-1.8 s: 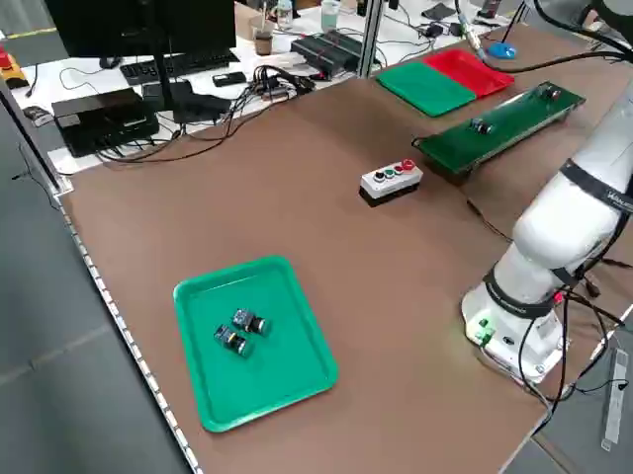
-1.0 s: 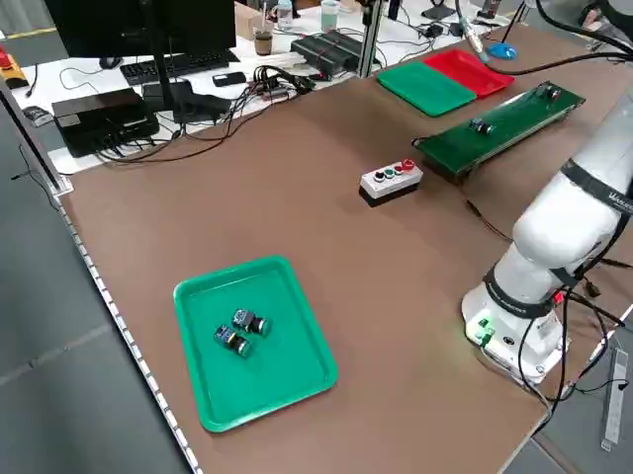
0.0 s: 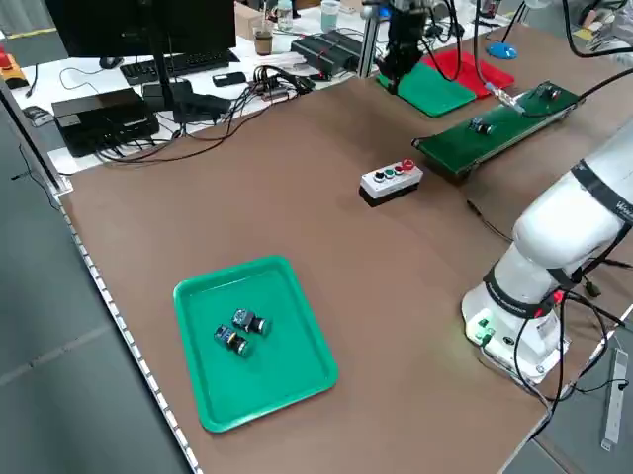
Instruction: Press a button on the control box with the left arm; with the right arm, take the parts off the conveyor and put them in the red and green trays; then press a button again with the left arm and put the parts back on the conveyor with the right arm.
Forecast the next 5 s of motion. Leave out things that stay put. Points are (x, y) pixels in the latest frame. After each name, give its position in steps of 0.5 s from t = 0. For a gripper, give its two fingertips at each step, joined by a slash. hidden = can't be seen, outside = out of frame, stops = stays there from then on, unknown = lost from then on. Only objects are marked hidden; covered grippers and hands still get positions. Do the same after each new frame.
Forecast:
left gripper: (391, 93)/(395, 92) (395, 124)/(399, 123) (398, 147)/(402, 146) (398, 157)/(402, 156) (398, 166)/(402, 165) (398, 170)/(402, 169) (393, 152)/(397, 151) (368, 60)/(373, 59) (361, 46)/(376, 42) (355, 31)/(379, 25) (349, 20)/(382, 11)

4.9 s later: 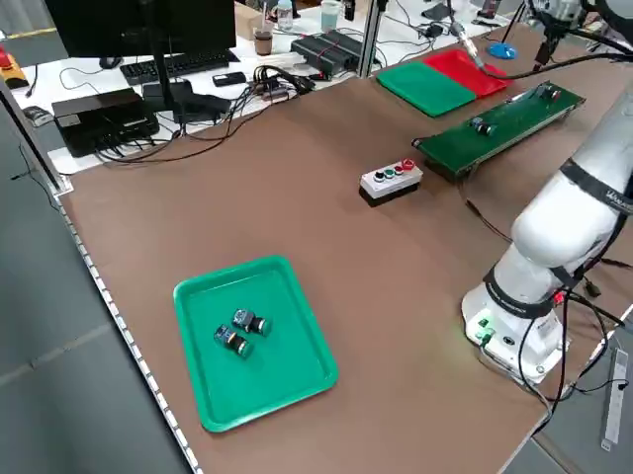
red-capped push-button part: (550, 92) (550, 92) (550, 92) (548, 88) (539, 71) (530, 53) (509, 57) (489, 68) (484, 71) stops
right gripper: (535, 70)/(545, 62) (536, 79)/(546, 71) (538, 87)/(547, 80) (538, 90)/(546, 83) (530, 72)/(537, 66) (522, 55)/(529, 48) (502, 58)/(508, 52) (483, 69)/(489, 63) (478, 71)/(485, 66) (476, 69)/(483, 64) (476, 62)/(485, 57)

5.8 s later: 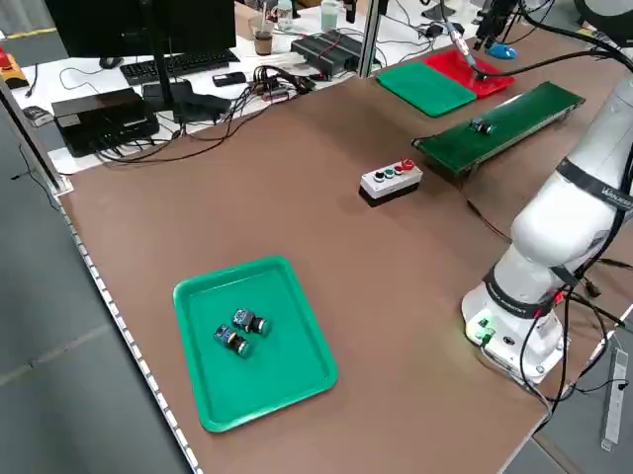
green-capped push-button part: (482, 126) (482, 126) (482, 126) (482, 126) (482, 126) (476, 111) (471, 96) (459, 89) (448, 82) stops
right gripper: (476, 49)/(488, 45) (477, 79)/(488, 73) (477, 109)/(488, 101) (477, 124)/(486, 116) (476, 128)/(483, 122) (470, 113)/(477, 107) (465, 97)/(472, 91) (453, 89)/(460, 84) (442, 82)/(449, 77) stops

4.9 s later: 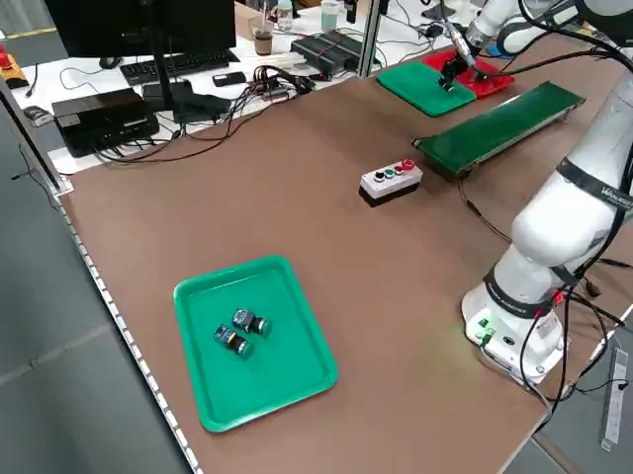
left gripper: (351, 23)/(384, 14) (353, 21)/(385, 13) (355, 20)/(387, 12) (355, 18)/(387, 10) (355, 17)/(388, 9) (356, 18)/(388, 10) (365, 40)/(383, 36) (375, 62)/(379, 61) (386, 136)/(391, 135) (388, 157)/(393, 156) (388, 167)/(393, 166)
right gripper: (441, 85)/(448, 80) (440, 80)/(449, 77) (438, 75)/(450, 73) (460, 36)/(473, 34) outside outside outside outside outside outside outside

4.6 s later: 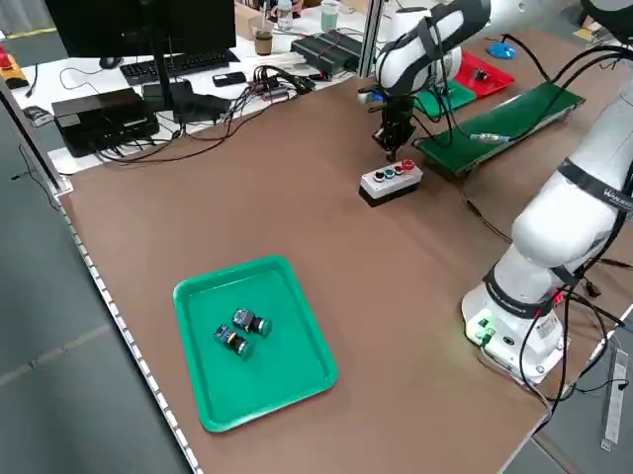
left gripper: (389, 161)/(394, 160) (388, 169)/(393, 168) (387, 172)/(391, 171) (386, 155)/(390, 154) (384, 139)/(388, 138) (374, 93)/(388, 90) (364, 48)/(388, 42) (356, 11)/(388, 3) (355, 13)/(387, 5) stops
right gripper: outside outside outside outside outside outside outside (494, 31)/(506, 28) (486, 47)/(498, 43) (479, 63)/(489, 59) (473, 76)/(482, 71)

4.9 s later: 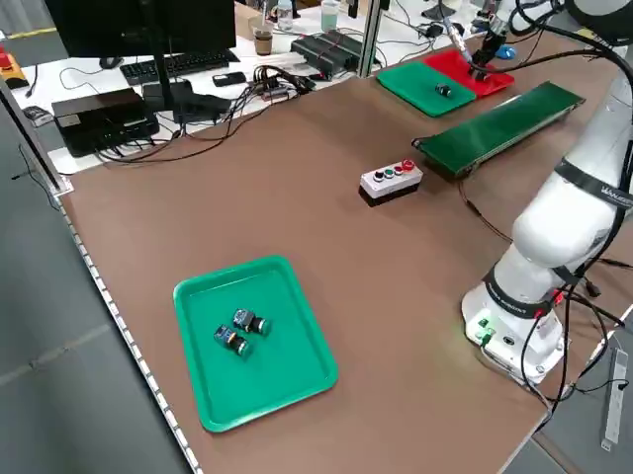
red-capped push-button part: (481, 75) (481, 75) (496, 63) (512, 51) (526, 44) (534, 57) (543, 70) (550, 81) (549, 87) stops
right gripper: (473, 76)/(483, 71) (475, 77)/(482, 72) (490, 65)/(497, 60) (505, 52)/(512, 47) (519, 45)/(526, 40) (528, 58)/(534, 53) (536, 71)/(542, 65) (543, 82)/(549, 76) (542, 88)/(548, 82) (532, 66)/(540, 60) (521, 44)/(531, 38)

